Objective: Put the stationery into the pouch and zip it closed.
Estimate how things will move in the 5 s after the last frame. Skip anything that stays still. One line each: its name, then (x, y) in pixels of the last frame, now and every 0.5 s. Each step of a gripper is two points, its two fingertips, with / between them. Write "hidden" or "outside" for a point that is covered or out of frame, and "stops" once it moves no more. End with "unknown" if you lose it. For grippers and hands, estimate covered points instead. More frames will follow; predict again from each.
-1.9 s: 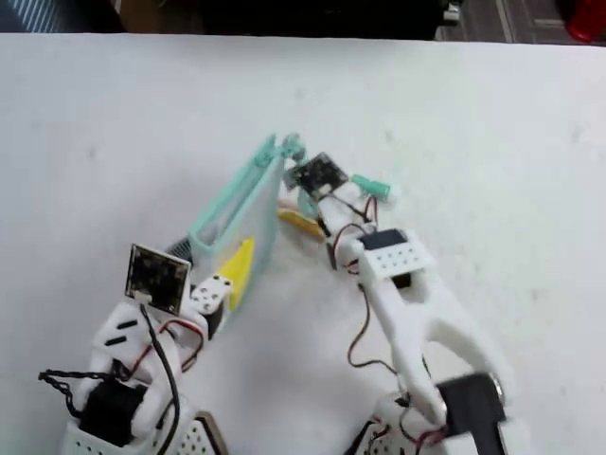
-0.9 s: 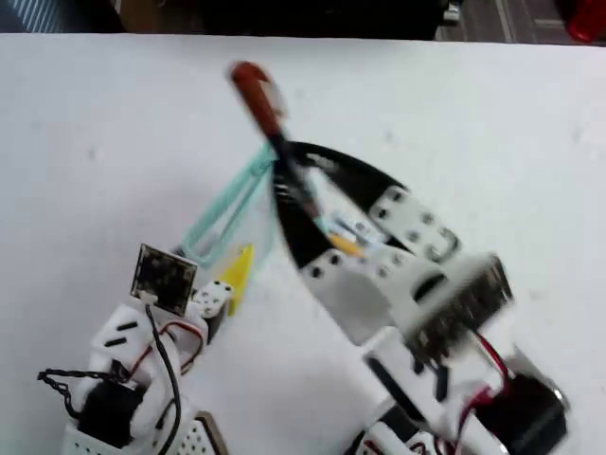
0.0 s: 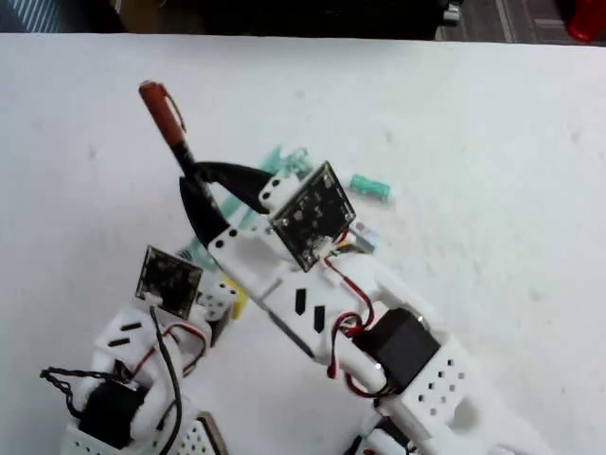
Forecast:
translucent teal zipper pouch: (237, 226) (230, 217) (226, 216) (228, 217) (219, 222) (211, 224) (205, 224) (186, 224) (157, 218) stops
black pen with red cap: (184, 155) (210, 192) hidden hidden (230, 224) (223, 225) (214, 227) (199, 233) (174, 238) stops
left gripper: (253, 245)/(240, 237) (247, 234)/(234, 227) (245, 233)/(232, 227) (245, 233)/(232, 227) (232, 228)/(218, 223) (218, 225)/(205, 221) (208, 223)/(195, 220) (183, 218)/(170, 218) (146, 212)/(134, 216) stops
right gripper: (182, 176)/(195, 163) (199, 200)/(214, 186) (201, 199)/(241, 156) (276, 164)/(323, 129) (310, 163)/(359, 133) (317, 174)/(363, 149) (317, 187)/(361, 162) (304, 209)/(344, 183) (293, 225)/(329, 198) (296, 226)/(330, 200) (301, 223)/(333, 198)

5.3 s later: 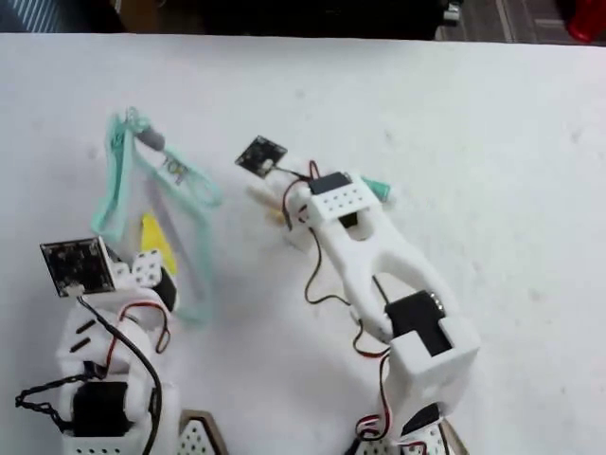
translucent teal zipper pouch: (156, 218) (156, 218) (156, 218) (156, 218) (156, 218) (169, 219) (192, 224) (214, 230) (223, 231) stops
black pen with red cap: (174, 238) (174, 238) (174, 238) (174, 238) (174, 238) (185, 239) (205, 242) (223, 247) (229, 247) stops
pale pink pen: (302, 214) (302, 214) (302, 214) (306, 210) (309, 206) stops
left gripper: (146, 212)/(134, 216) (146, 212)/(134, 216) (146, 212)/(134, 216) (146, 212)/(134, 216) (146, 212)/(134, 216) (160, 213)/(148, 216) (185, 218)/(172, 218) (210, 228)/(197, 225) (221, 231)/(208, 227) stops
right gripper: (303, 222)/(335, 197) (304, 220)/(336, 195) (309, 214)/(341, 190) (311, 213)/(333, 195) (313, 213)/(326, 200) stops

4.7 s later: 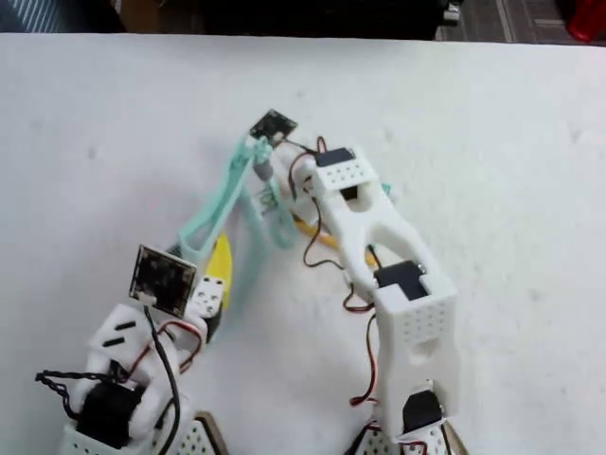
translucent teal zipper pouch: (226, 231) (226, 231) (226, 231) (225, 230) (224, 228) (223, 226) (223, 224) (225, 223) (232, 224) (241, 230) (241, 230)
pale pink pen: (311, 203) (311, 203) (311, 203) (312, 191) (316, 163) (320, 135) (318, 146) (319, 177) (332, 169) (291, 139) (186, 141)
left gripper: (224, 233)/(211, 228) (224, 233)/(211, 228) (224, 233)/(211, 228) (224, 233)/(211, 228) (224, 232)/(211, 227) (224, 232)/(210, 227) (224, 232)/(211, 227) (228, 234)/(215, 229) (246, 240)/(233, 233) (260, 247)/(247, 238) (260, 247)/(247, 239)
right gripper: (314, 211)/(324, 202) (314, 211)/(324, 202) (314, 211)/(324, 202) (315, 202)/(326, 192) (318, 177)/(333, 167) (321, 152)/(339, 142) (319, 167)/(340, 155) (318, 197)/(341, 184) (320, 184)/(350, 172) (272, 166)/(307, 154) (177, 164)/(205, 147)

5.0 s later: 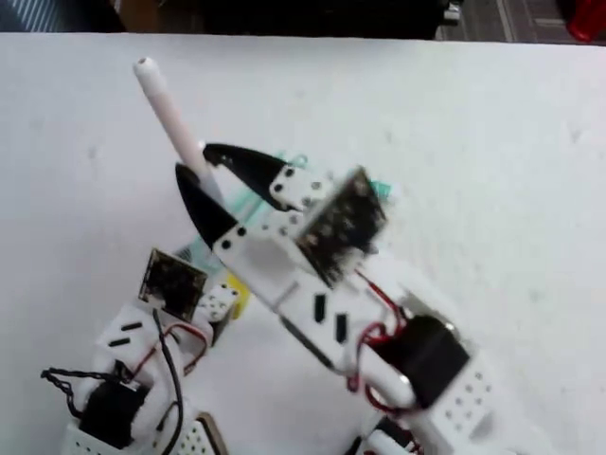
translucent teal zipper pouch: (241, 230) (235, 227) (235, 227) (234, 226) (234, 226) (215, 219) (194, 212) (173, 203) (152, 203) stops
pale pink pen: (186, 141) (199, 174) (221, 210) hidden hidden hidden hidden hidden (155, 221) stops
left gripper: (260, 247)/(247, 239) (255, 243)/(241, 235) (255, 243)/(241, 235) (255, 243)/(241, 235) (255, 243)/(241, 235) (228, 230)/(215, 225) (199, 216)/(186, 214) (173, 206)/(160, 206) (148, 202)/(136, 204) stops
right gripper: (177, 164)/(205, 147) (190, 190)/(215, 176) (207, 216)/(230, 201) (236, 197)/(272, 167) (265, 178)/(314, 134) (291, 173)/(340, 136) (318, 169)/(364, 140) (309, 212)/(352, 185) (298, 226)/(335, 199) (305, 230)/(336, 207) (312, 233)/(329, 219)

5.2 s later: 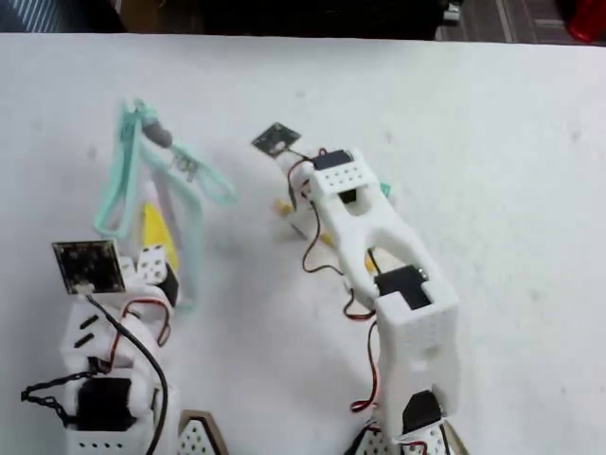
translucent teal zipper pouch: (152, 205) (209, 213) (205, 213) (211, 214) (238, 217) (241, 220) (246, 225) (252, 232) (254, 236) (254, 236) (255, 231)
black pen with red cap: (172, 223) (227, 232) (223, 232) (223, 232) hidden hidden hidden hidden hidden hidden hidden
pale pink pen: (161, 223) (214, 232) (210, 232) (210, 232) hidden hidden hidden hidden hidden hidden hidden
yellow pen: (326, 236) (326, 236) (326, 236) (358, 148) (384, 135) (376, 188) (369, 211) (318, 154) (184, 140) (208, 142) (218, 156)
left gripper: (148, 201)/(135, 204) (208, 209)/(195, 208) (204, 210)/(190, 209) (211, 213)/(198, 210) (242, 223)/(229, 218) (249, 228)/(236, 222) (265, 240)/(252, 231) (269, 252)/(257, 242) stops
right gripper: (314, 234)/(326, 224) (316, 234)/(325, 225) (316, 234)/(325, 225) (350, 152)/(364, 143) (372, 141)/(395, 131) (359, 185)/(383, 169) (352, 209)/(376, 192) (303, 154)/(326, 142) (167, 140)/(187, 124) (192, 145)/(214, 129) (205, 161)/(224, 147)

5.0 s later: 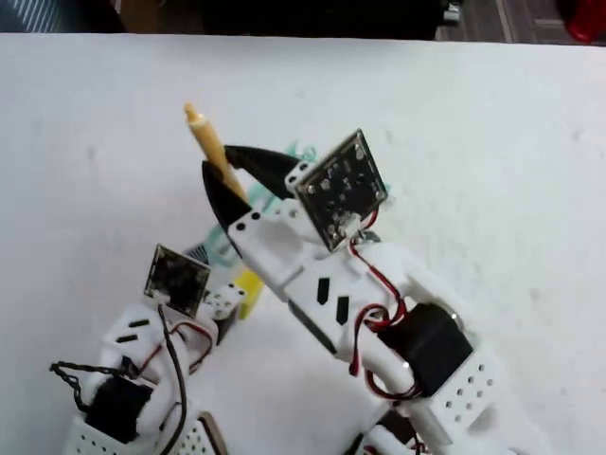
translucent teal zipper pouch: (255, 231) (254, 230) (255, 227) (254, 225) (249, 225) (245, 224) (241, 223) stops
yellow pen: (218, 156) (229, 165) (251, 172) (259, 173) hidden hidden hidden hidden hidden hidden hidden
left gripper: (272, 252)/(259, 242) (270, 251)/(258, 241) (267, 249)/(255, 239) (265, 248)/(253, 238) (259, 244)/(246, 235) (253, 240)/(240, 233) (247, 238)/(234, 232) (242, 239)/(229, 233) stops
right gripper: (205, 161)/(224, 147) (215, 168)/(234, 154) (235, 170)/(254, 158) (254, 164)/(277, 151) (282, 146)/(314, 129) (310, 128)/(351, 107) (336, 131)/(380, 109) (360, 167)/(397, 149) (356, 189)/(387, 168) (354, 191)/(375, 173) (364, 177)/(379, 164)

